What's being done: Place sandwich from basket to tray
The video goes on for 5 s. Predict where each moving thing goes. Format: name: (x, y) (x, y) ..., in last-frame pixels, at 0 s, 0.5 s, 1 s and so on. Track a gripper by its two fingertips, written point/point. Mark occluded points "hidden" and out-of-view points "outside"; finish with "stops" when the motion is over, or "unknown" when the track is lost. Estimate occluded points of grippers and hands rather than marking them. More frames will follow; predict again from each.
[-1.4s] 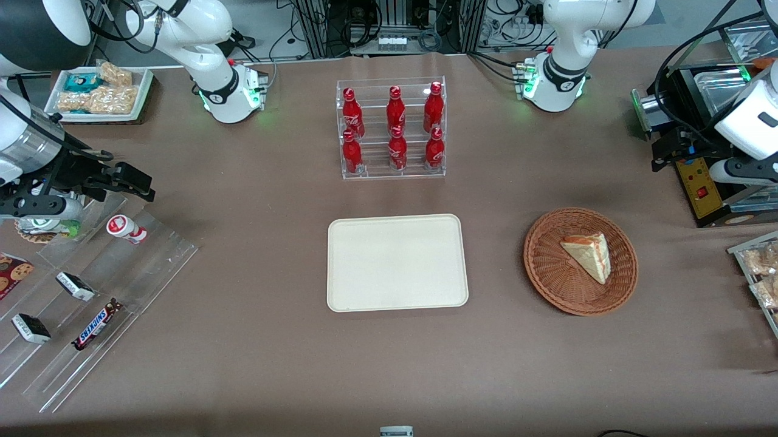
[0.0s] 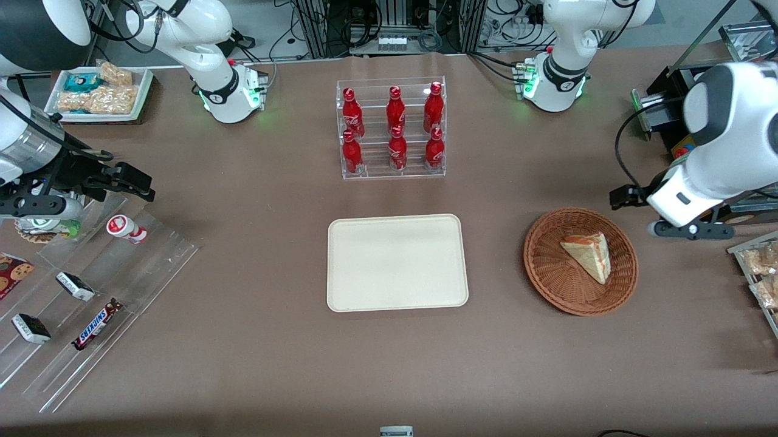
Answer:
triangular sandwich: (590, 255) (590, 255) (590, 255) (588, 256) (586, 257) (523, 265) (444, 274) (395, 268) stops
gripper: (616, 205)/(659, 207) (594, 226)/(632, 222) (591, 242)/(617, 223) (594, 256)/(609, 233) (594, 254)/(598, 247) (538, 256)/(542, 252) (441, 256)/(445, 255) (395, 253)/(399, 252) (384, 259)/(403, 257) (403, 241)/(443, 233) (480, 239)/(520, 223)

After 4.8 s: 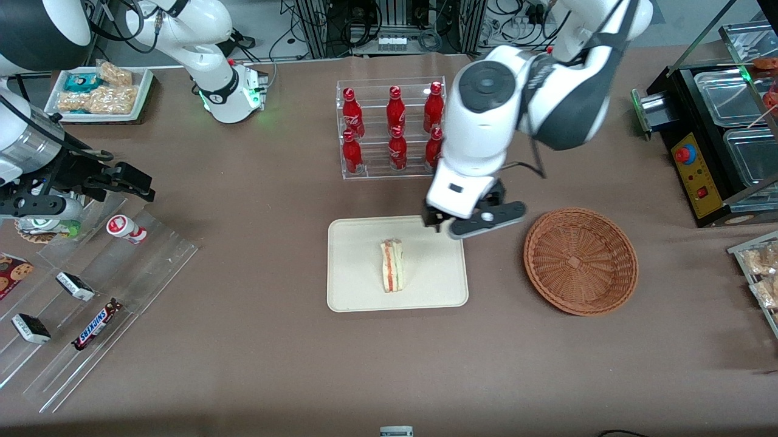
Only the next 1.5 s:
gripper: (440, 230)/(481, 217) (531, 242)/(572, 228) (609, 213)/(654, 203) (653, 175)/(704, 173)

